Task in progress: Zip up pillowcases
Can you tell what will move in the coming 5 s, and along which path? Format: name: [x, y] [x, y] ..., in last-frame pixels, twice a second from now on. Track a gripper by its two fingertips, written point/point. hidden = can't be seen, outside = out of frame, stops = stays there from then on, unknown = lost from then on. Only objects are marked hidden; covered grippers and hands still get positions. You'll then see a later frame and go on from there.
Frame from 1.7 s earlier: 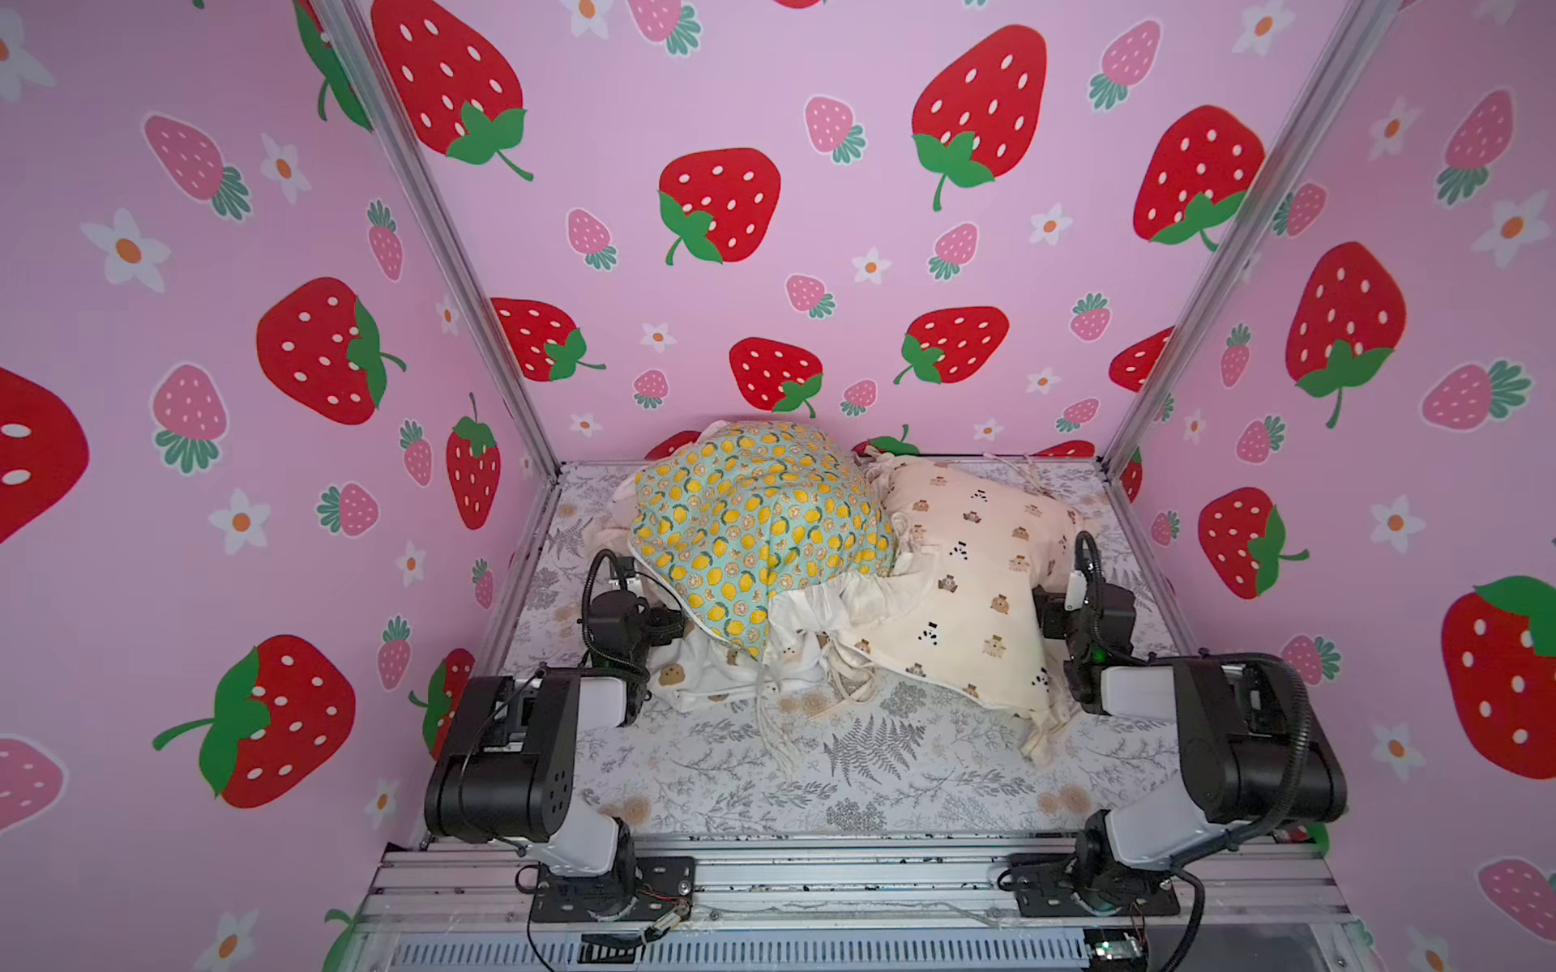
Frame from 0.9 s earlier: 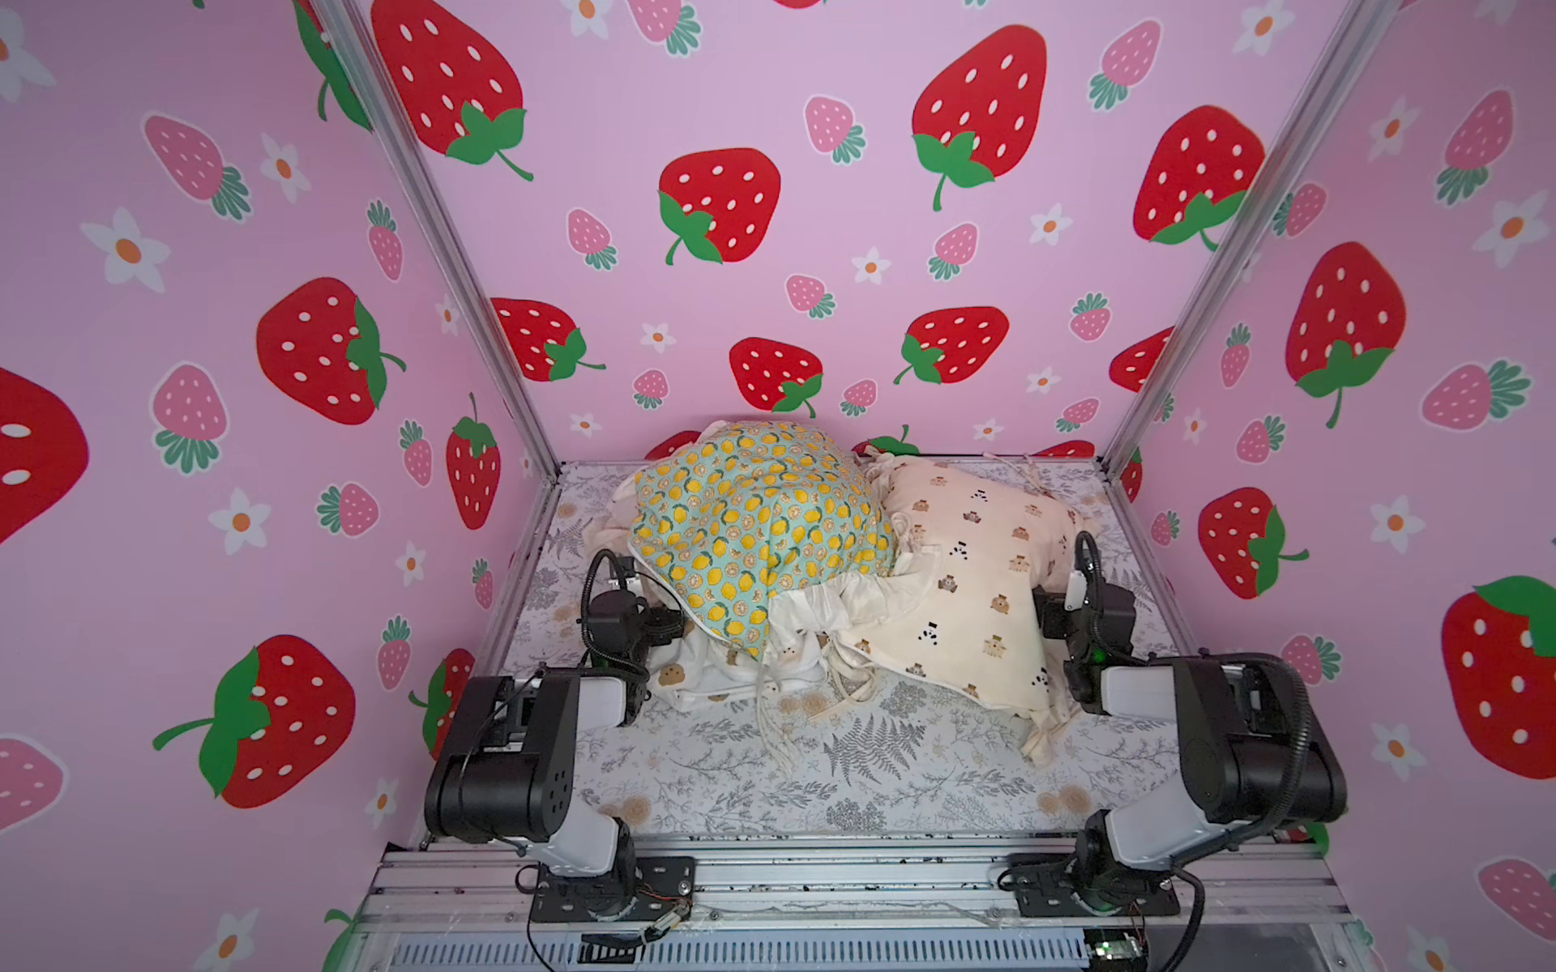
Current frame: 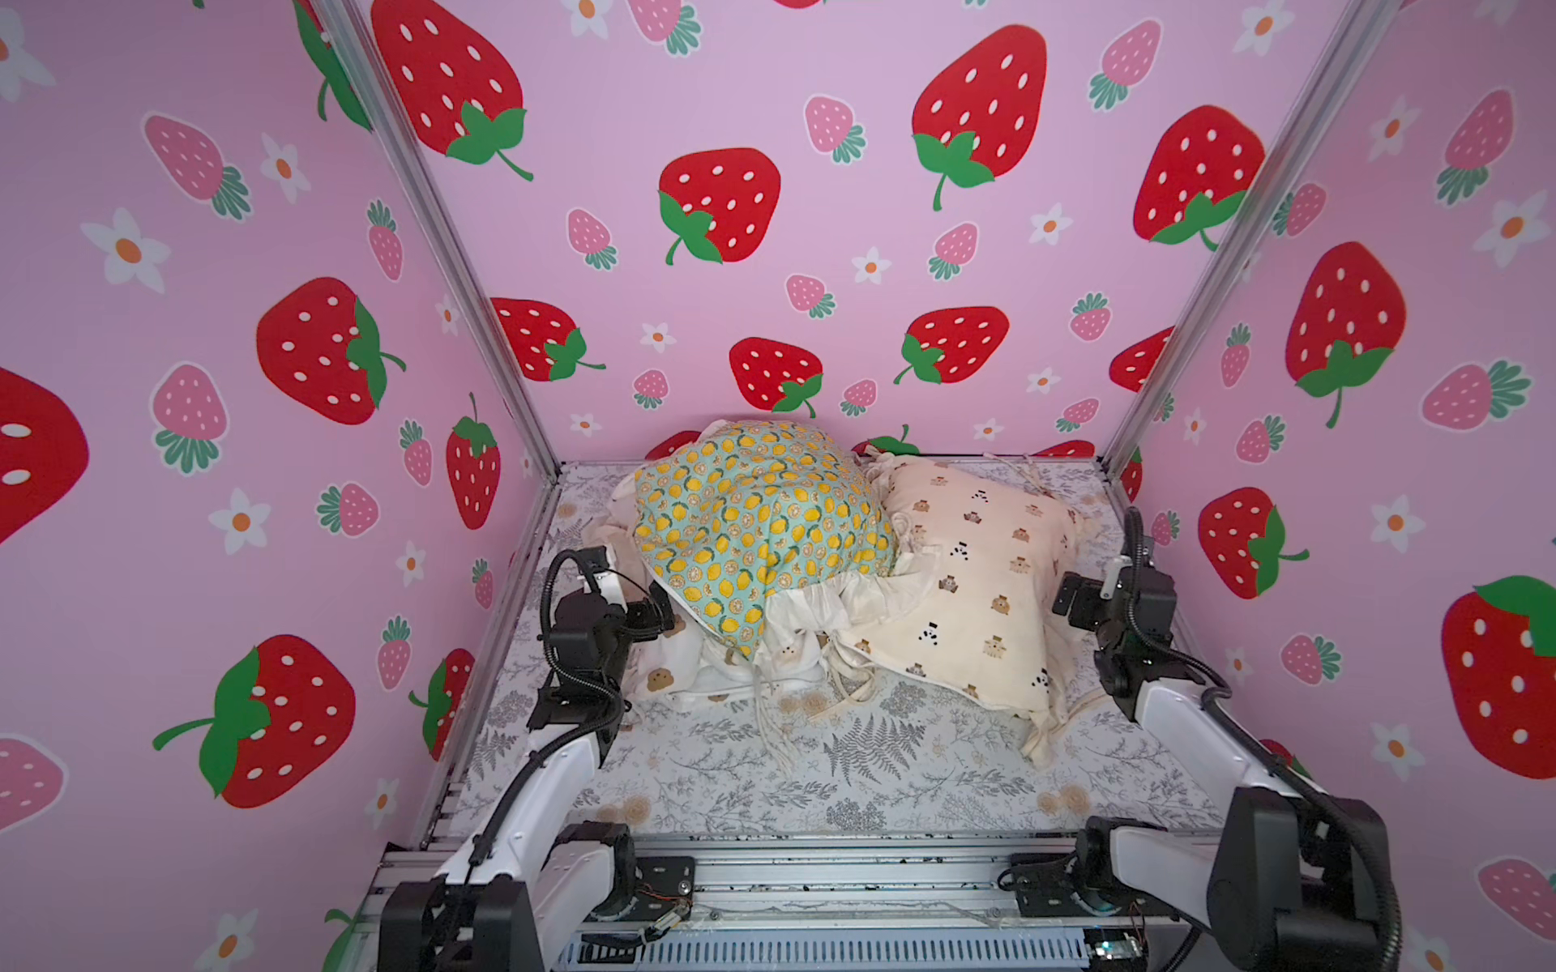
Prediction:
cream bear-print pillow: [963, 583] [963, 583] [964, 583] [967, 583] [970, 583] [975, 578] [975, 578] [976, 574] [981, 569] [990, 564] [996, 564]
left gripper: [664, 595]/[671, 625] [681, 601]/[689, 635] [714, 605]/[720, 644] [807, 604]/[809, 643] [900, 603]/[897, 642] [878, 585]/[876, 625] [880, 595]/[878, 637] [898, 598]/[895, 638] [904, 591]/[901, 630] [894, 592]/[891, 630] [902, 625]/[900, 661]
right gripper: [1065, 578]/[1055, 610] [1035, 601]/[1023, 636] [1014, 621]/[999, 658] [1026, 630]/[1013, 667] [1038, 639]/[1026, 676] [1063, 610]/[1051, 641] [1067, 620]/[1055, 649] [1048, 636]/[1034, 665] [1044, 642]/[1027, 669] [1071, 625]/[1055, 646] [1070, 625]/[1054, 644]

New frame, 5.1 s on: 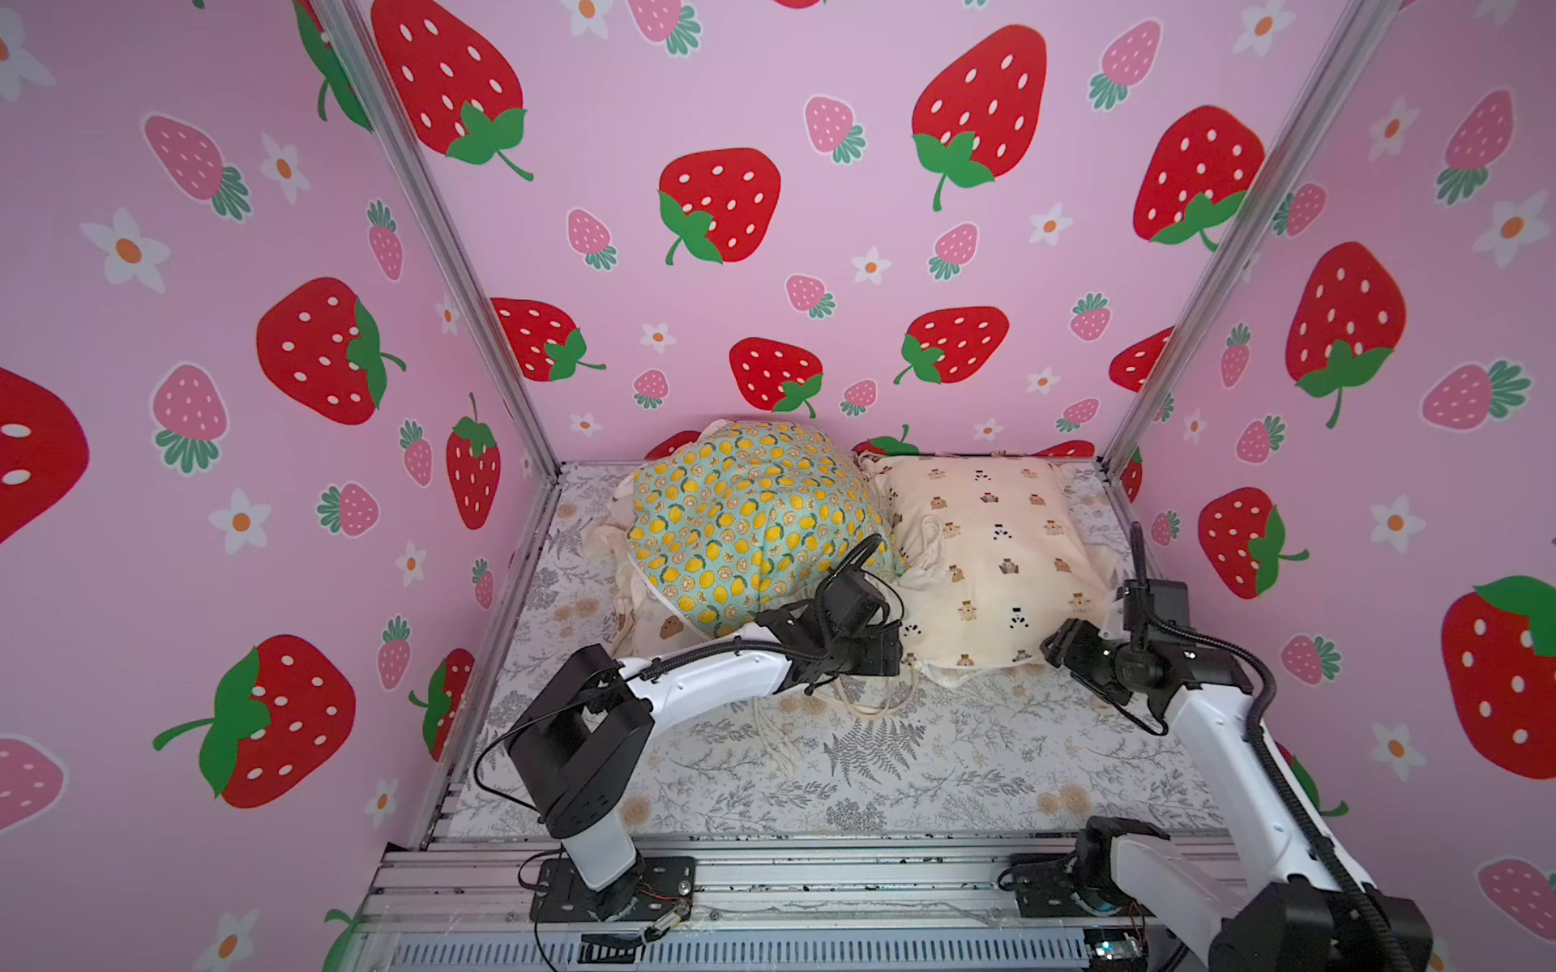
right gripper: [1060, 627]/[1043, 649] [1007, 649]/[989, 676] [985, 654]/[970, 683] [971, 654]/[957, 679] [959, 654]/[945, 675] [954, 654]/[939, 671] [949, 656]/[937, 673] [942, 654]/[930, 669] [939, 651]/[929, 664] stops

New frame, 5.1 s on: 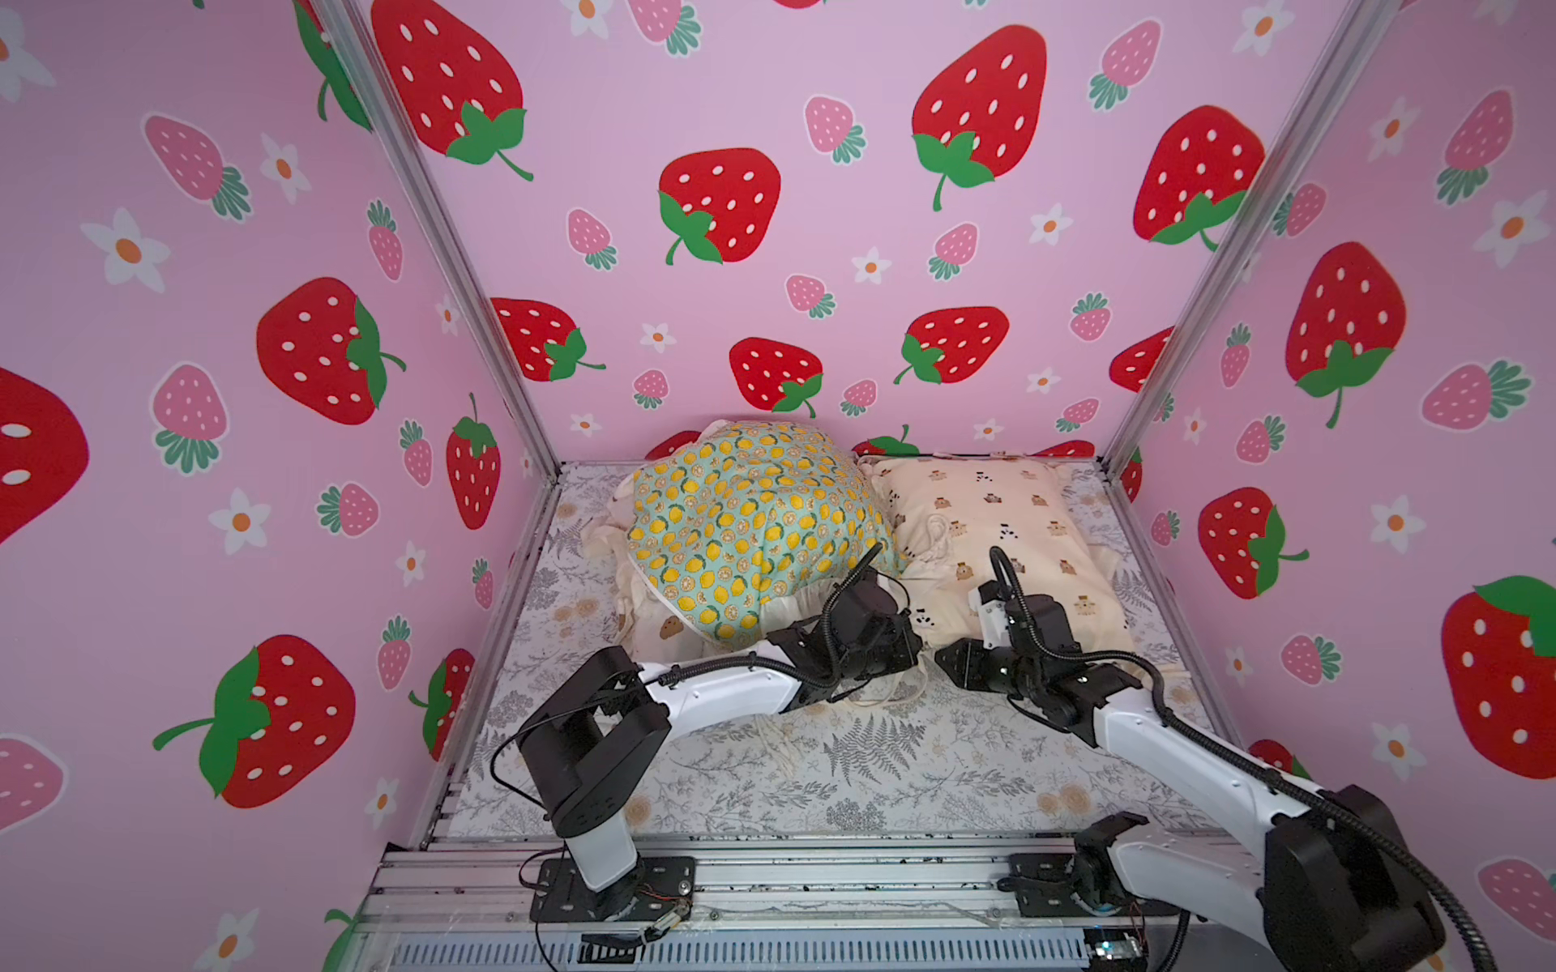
left gripper: [921, 644]/[919, 654] [921, 642]/[919, 651] [921, 642]/[919, 651] [918, 638]/[915, 648] [914, 634]/[912, 644] [896, 626]/[893, 635] [878, 617]/[875, 627] [866, 612]/[863, 622] [878, 625]/[875, 634] [929, 644]/[923, 664] [910, 627]/[902, 663]
right gripper: [938, 649]/[934, 659] [934, 644]/[929, 651] [936, 644]/[931, 651] [943, 648]/[940, 656] [951, 651]/[948, 661] [998, 659]/[994, 669] [1046, 667]/[1040, 677] [1089, 671]/[1081, 681] [1109, 661]/[1102, 670] [1115, 637]/[1106, 653] [1018, 636]/[1005, 661]

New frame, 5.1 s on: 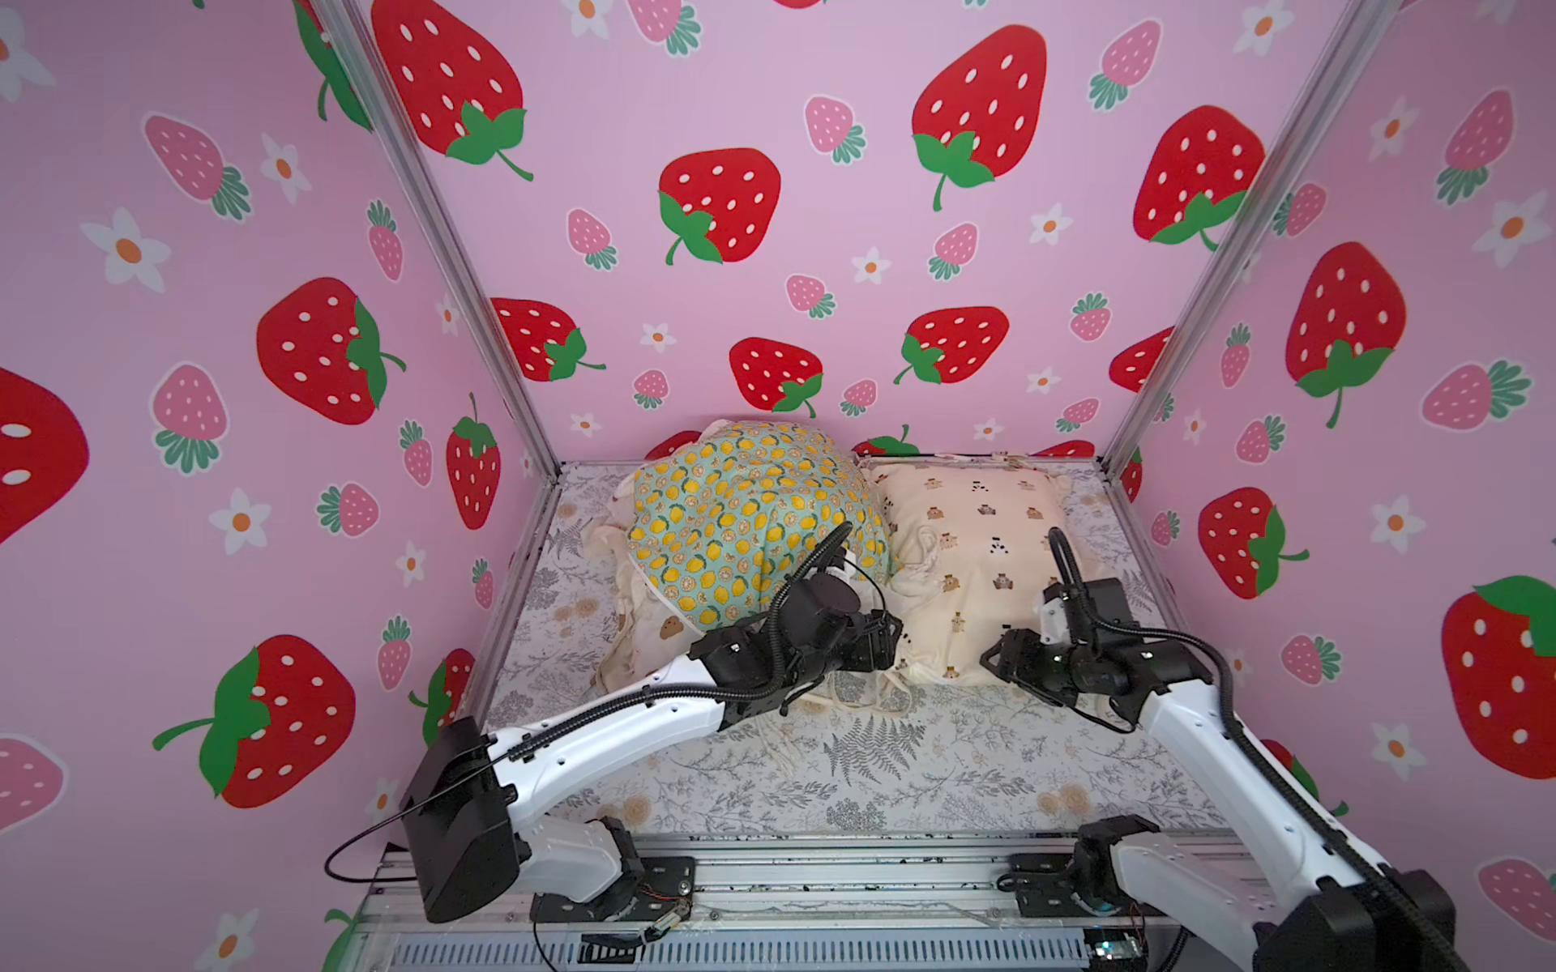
lemon-print pillow: [756, 527] [759, 530] [761, 532] [757, 532] [750, 529] [754, 513] [834, 523] [929, 571] [946, 580] [953, 580] [961, 579]
left gripper: [902, 622]/[895, 661] [804, 581]/[805, 618] [705, 539]/[715, 576] [679, 529]/[686, 556] [678, 534]/[684, 553] [676, 517]/[680, 535] [689, 501]/[689, 526] [760, 546]/[754, 576] [833, 594]/[823, 627] [849, 596]/[837, 627] [866, 599]/[852, 627]
right gripper: [994, 637]/[980, 663] [998, 606]/[985, 634] [1002, 576]/[989, 605] [860, 548]/[846, 573] [812, 539]/[804, 563] [817, 503]/[815, 526] [917, 478]/[917, 501] [1017, 517]/[1016, 535] [1029, 526]/[1027, 541] [1037, 523]/[1035, 537] [1045, 520]/[1043, 534]

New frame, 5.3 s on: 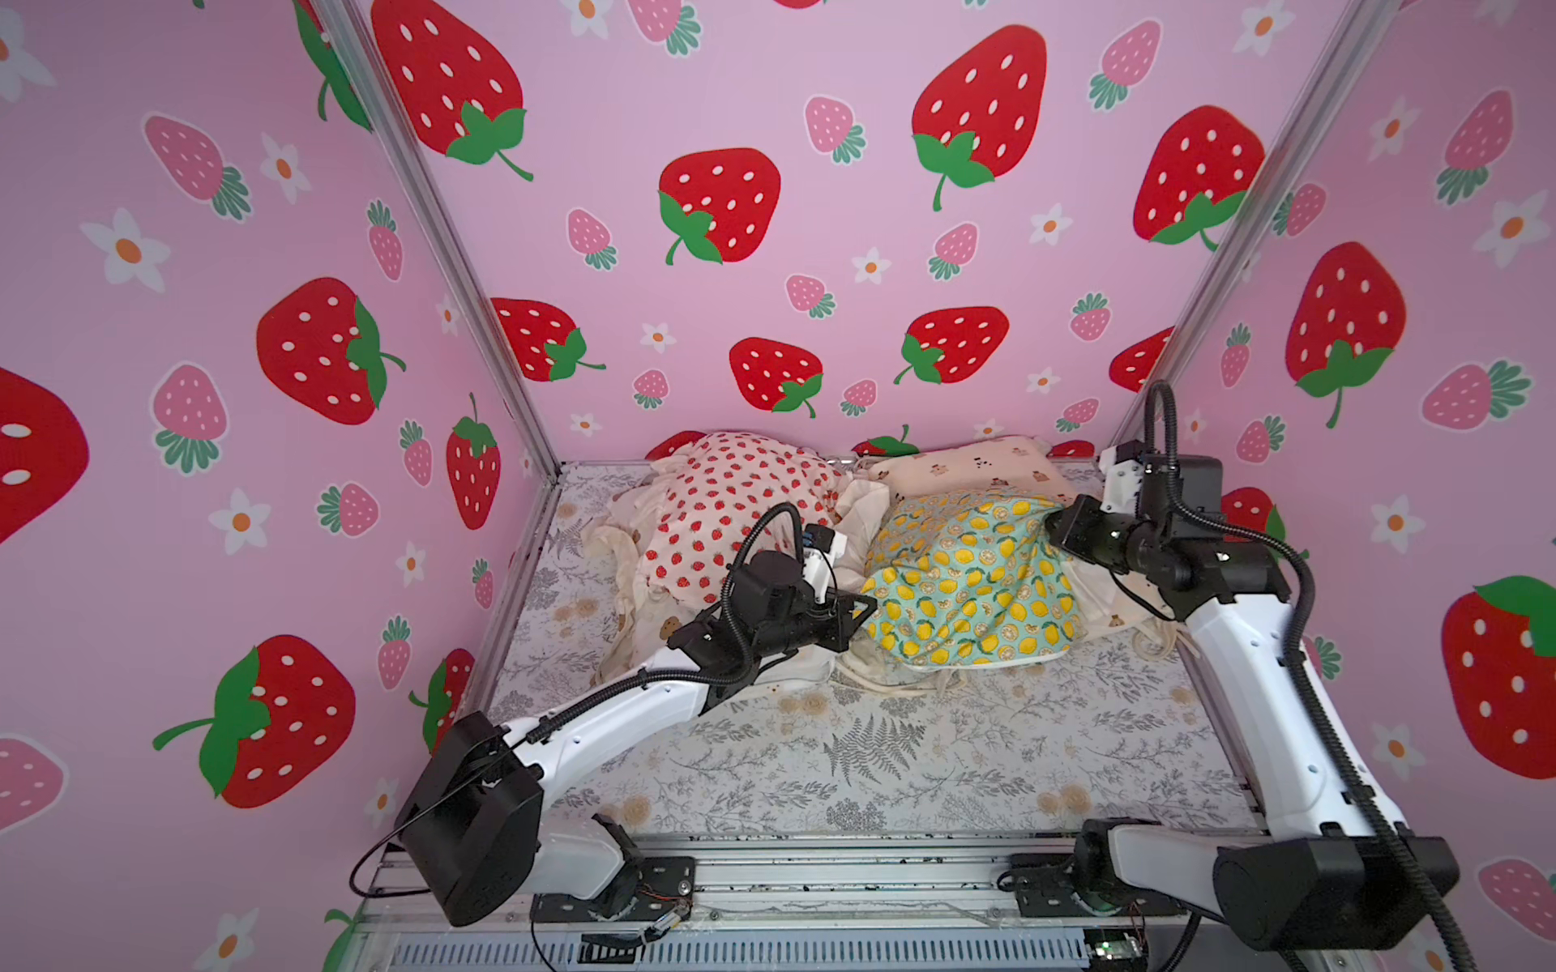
left gripper: [875, 600]/[861, 627] [894, 588]/[885, 602] [897, 586]/[889, 598] [899, 587]/[892, 599] [903, 590]/[895, 603] [910, 607]/[899, 622] [915, 626]/[896, 654] [919, 660]/[895, 698] [921, 642]/[907, 678] [933, 628]/[922, 651] [940, 623]/[932, 634]
right gripper: [1050, 518]/[1048, 532] [1043, 508]/[1037, 532] [1049, 578]/[1031, 603] [1019, 638]/[993, 661] [978, 673]/[949, 695] [970, 621]/[955, 647] [978, 595]/[963, 622] [980, 595]/[966, 622] [984, 591]/[969, 615] [1013, 602]/[996, 620] [1028, 629]/[1007, 643]

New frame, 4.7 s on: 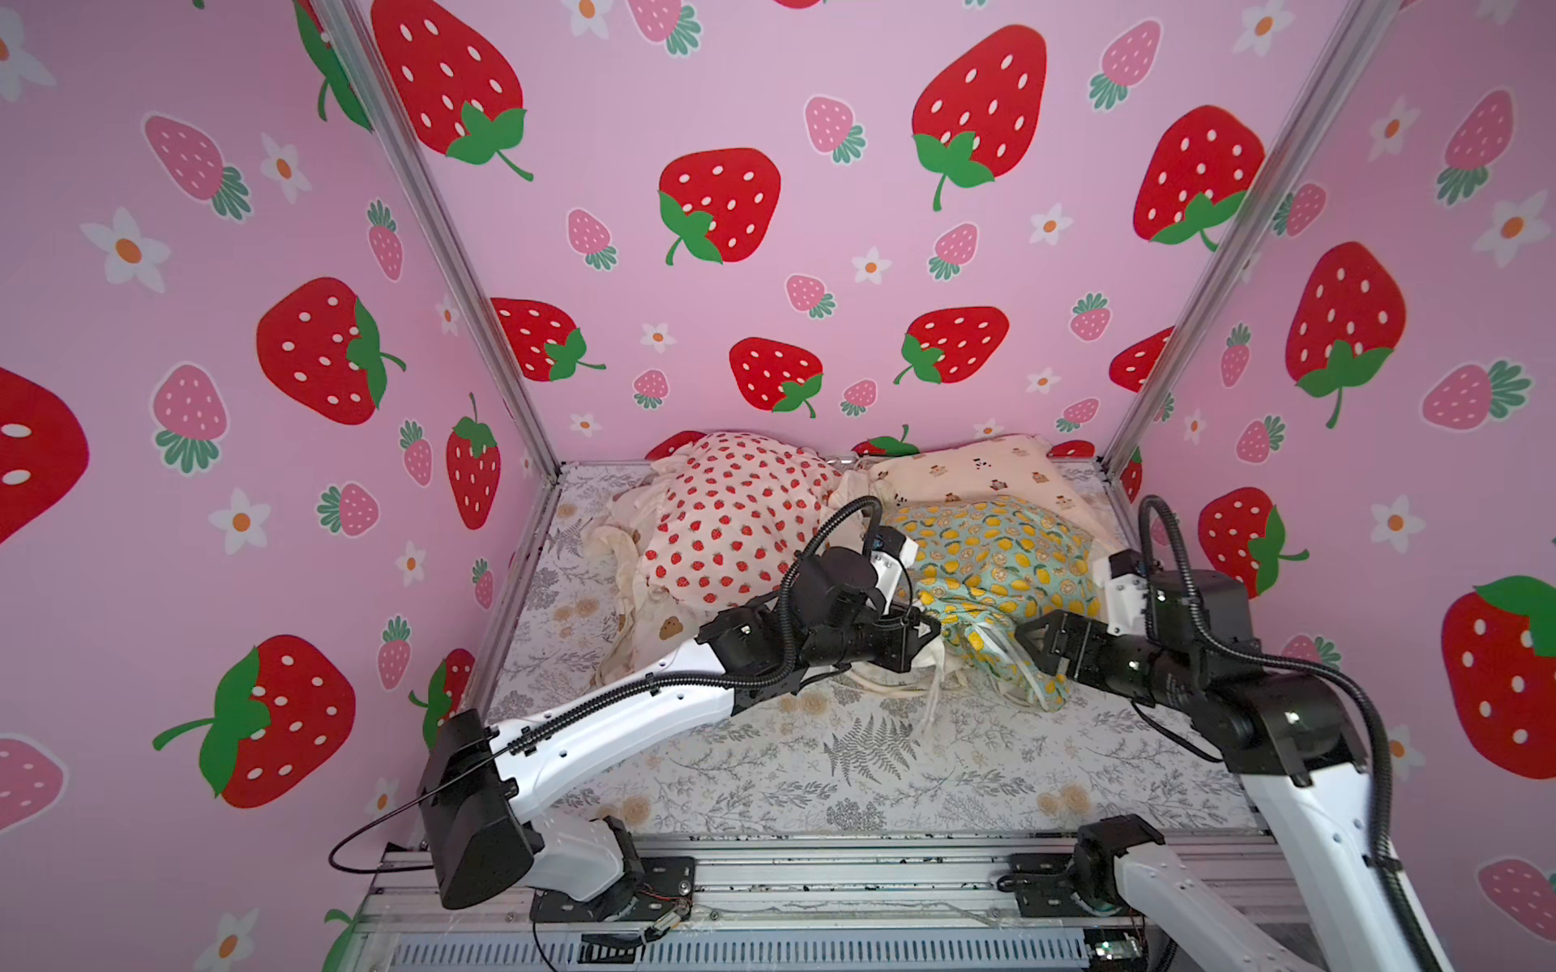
lemon-print pillow: [989, 593] [989, 593] [988, 593] [987, 593] [987, 593] [985, 593] [984, 593] [981, 593] [973, 591] [955, 586] [938, 586]
left gripper: [938, 625]/[931, 637] [941, 622]/[934, 632] [940, 619]/[934, 628] [939, 615]/[934, 625] [938, 614]/[934, 624] [938, 612]/[933, 622] [935, 612]/[930, 622] [927, 609]/[922, 618] [906, 591]/[901, 601] [867, 561]/[862, 570] [832, 535]/[827, 544]
right gripper: [1036, 620]/[1016, 634] [1021, 637]/[999, 651] [988, 625]/[971, 639] [955, 613]/[943, 628] [952, 607]/[941, 621] [948, 600]/[941, 612] [948, 601]/[941, 610] [950, 604]/[945, 614] [955, 616]/[951, 626] [960, 651]/[955, 661] [958, 673]/[953, 683]

